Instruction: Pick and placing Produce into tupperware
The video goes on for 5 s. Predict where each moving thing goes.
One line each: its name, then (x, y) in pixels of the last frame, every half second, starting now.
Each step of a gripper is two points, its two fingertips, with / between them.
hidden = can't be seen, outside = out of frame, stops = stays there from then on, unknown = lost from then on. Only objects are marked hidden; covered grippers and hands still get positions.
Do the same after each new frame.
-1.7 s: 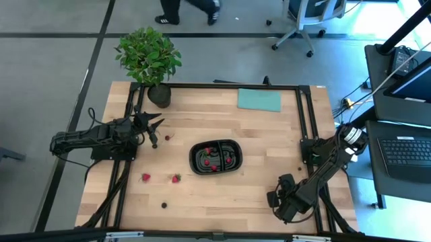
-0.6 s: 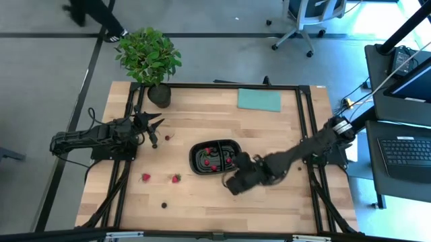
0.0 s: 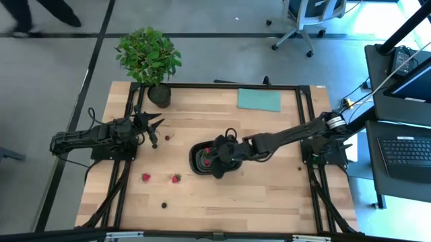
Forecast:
robot's right gripper: (209, 158)/(210, 156) (205, 164)/(206, 162) (209, 160)/(210, 157) (209, 158)/(210, 156) (208, 160)/(211, 155) (214, 162)/(219, 153) (242, 169)/(246, 159) (276, 167)/(284, 159) (289, 170)/(299, 167) (294, 169)/(304, 168) (294, 169)/(303, 168)

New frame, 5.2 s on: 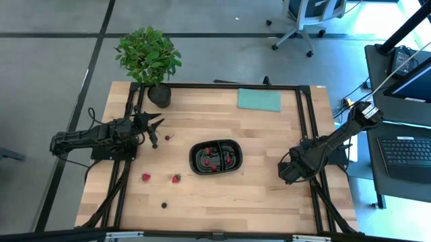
robot's right gripper: (293, 170)/(303, 168) (292, 171)/(302, 169) (292, 171)/(298, 170) (292, 171)/(297, 170) (292, 171)/(295, 170) (288, 175)/(290, 174) (245, 165)/(246, 164) (214, 160)/(215, 158) (208, 162)/(209, 160) (209, 159)/(211, 156) (208, 161)/(212, 155)

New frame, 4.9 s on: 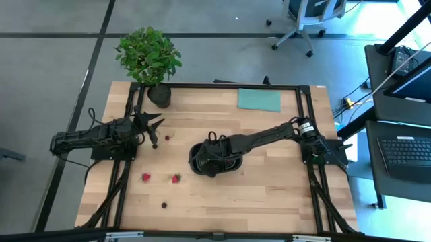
robot's left gripper: (162, 115)/(164, 119) (162, 115)/(164, 119) (162, 115)/(165, 119) (162, 115)/(165, 119) (163, 117)/(166, 121) (164, 117)/(168, 126) (169, 126)/(169, 137) (178, 141)/(176, 152) (180, 167)/(177, 178) (177, 175)/(179, 185) (173, 172)/(176, 182)
robot's right gripper: (209, 160)/(211, 155) (205, 157)/(209, 149) (230, 160)/(233, 151) (245, 143)/(248, 134) (251, 140)/(252, 132) (250, 139)/(252, 131) (250, 140)/(252, 131) (250, 140)/(252, 131) (251, 141)/(252, 133) stops

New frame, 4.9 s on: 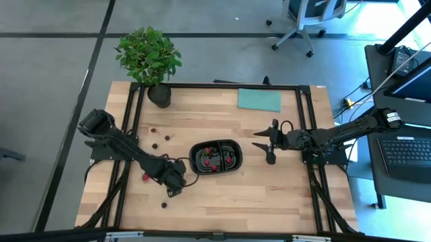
robot's left gripper: (173, 172)/(176, 182) (173, 171)/(176, 180) (174, 173)/(176, 181) (174, 174)/(176, 180) (179, 165)/(180, 171) (206, 151)/(205, 157) (210, 150)/(209, 156) (209, 152)/(209, 159) stops

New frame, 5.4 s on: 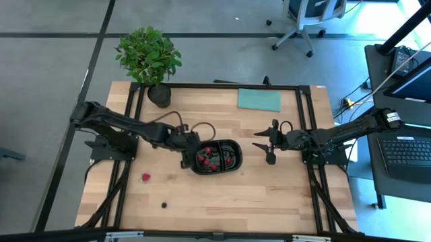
robot's left gripper: (195, 144)/(196, 153) (173, 137)/(177, 145) (161, 135)/(166, 143) (154, 139)/(159, 146) (153, 144)/(158, 151) (154, 145)/(157, 150) (154, 146)/(156, 150) (163, 144)/(165, 148) (203, 143)/(203, 147) (229, 146)/(228, 151) (233, 152)/(232, 157)

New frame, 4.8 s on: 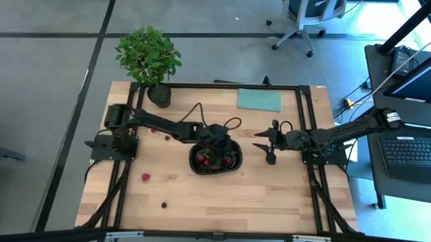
robot's left gripper: (233, 151)/(232, 156) (231, 153)/(231, 158) (231, 153)/(231, 158) (231, 152)/(229, 160) (202, 143)/(202, 151) (173, 148)/(175, 156) (151, 157)/(156, 164) (144, 162)/(150, 169) (144, 161)/(150, 167) (143, 159)/(149, 166) (141, 163)/(147, 170)

